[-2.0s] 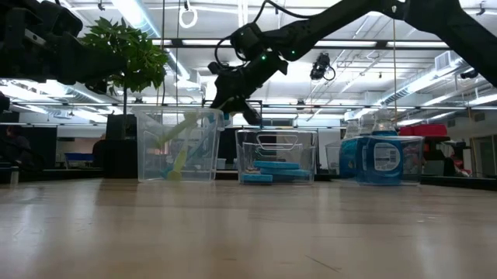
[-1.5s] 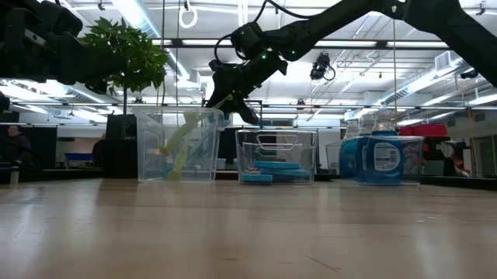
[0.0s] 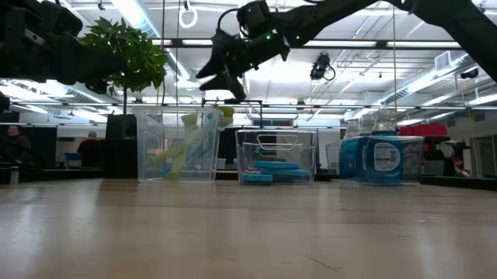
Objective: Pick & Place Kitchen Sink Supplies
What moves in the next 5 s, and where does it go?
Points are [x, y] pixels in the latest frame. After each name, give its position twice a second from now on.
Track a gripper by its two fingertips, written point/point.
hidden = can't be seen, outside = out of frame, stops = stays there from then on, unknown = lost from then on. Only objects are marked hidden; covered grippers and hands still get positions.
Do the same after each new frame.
robot's right gripper: [198, 90]/[196, 79] [187, 65]/[191, 65] [178, 58]/[180, 60] [185, 76]/[185, 77] [234, 48]/[234, 48] [286, 27]/[286, 27] [328, 33]/[328, 33] [363, 48]/[363, 48] [381, 70]/[381, 70] [390, 82]/[390, 82] [387, 77]/[387, 77]

